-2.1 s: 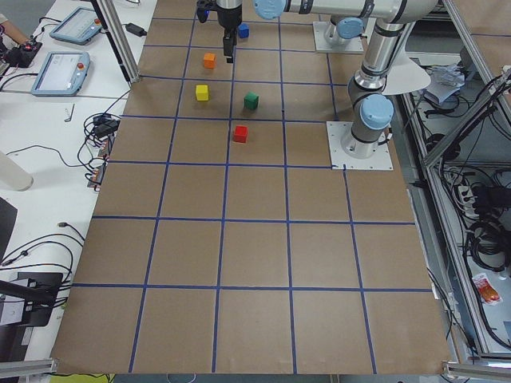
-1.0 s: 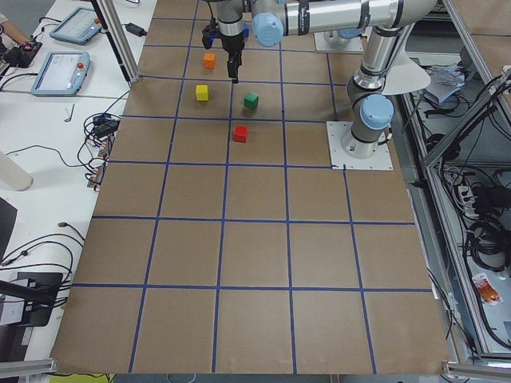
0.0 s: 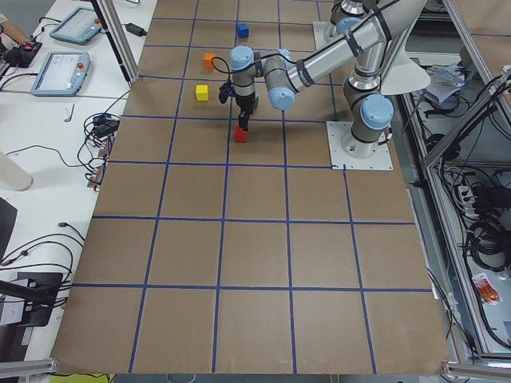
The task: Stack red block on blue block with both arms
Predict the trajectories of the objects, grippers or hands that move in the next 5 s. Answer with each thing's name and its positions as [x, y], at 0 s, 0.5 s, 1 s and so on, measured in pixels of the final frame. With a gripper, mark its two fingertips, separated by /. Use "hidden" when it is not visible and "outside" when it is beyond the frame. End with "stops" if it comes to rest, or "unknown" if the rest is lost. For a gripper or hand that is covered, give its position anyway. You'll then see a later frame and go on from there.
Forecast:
red block: [240, 134] [240, 134] [240, 133] [234, 115] [228, 97] [225, 84] [228, 81] stops
left gripper: [244, 131]/[244, 121] [242, 135]/[242, 126] [240, 138]/[241, 129] [234, 120]/[235, 111] [229, 101]/[229, 93] [226, 88]/[226, 80] [229, 85]/[229, 77] [230, 82]/[231, 75] [225, 81]/[226, 72] [226, 77]/[227, 68] [228, 72]/[228, 64]

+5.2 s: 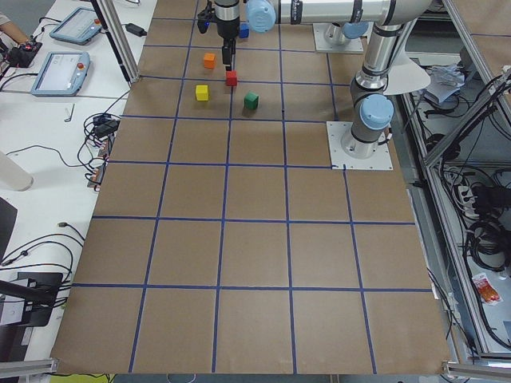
red block: [232, 78] [232, 78] [232, 78] [232, 78] [232, 78] [232, 78] [232, 78] [231, 78] [231, 77] [231, 72] [236, 49]
right gripper: [231, 35]/[231, 28] [231, 47]/[231, 39] [231, 51]/[231, 43] [230, 55]/[230, 47] [230, 59]/[230, 51] [230, 66]/[230, 58] [231, 74]/[231, 66] [231, 81]/[231, 73] [230, 80]/[230, 73] [231, 75]/[231, 68] [236, 52]/[236, 45]

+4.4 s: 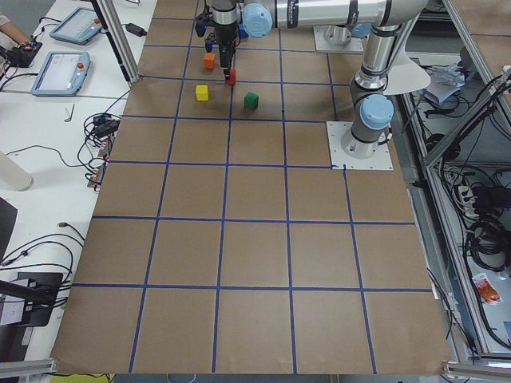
red block: [230, 77] [235, 54] [239, 31] [241, 24] stops
left gripper: [227, 80]/[227, 71] [225, 76]/[225, 67] [224, 72]/[224, 64] [225, 70]/[225, 62] [227, 68]/[227, 60] stops
right gripper: [230, 80]/[230, 73] [235, 57]/[235, 50] [239, 33]/[239, 28] [241, 27]/[241, 21] stops

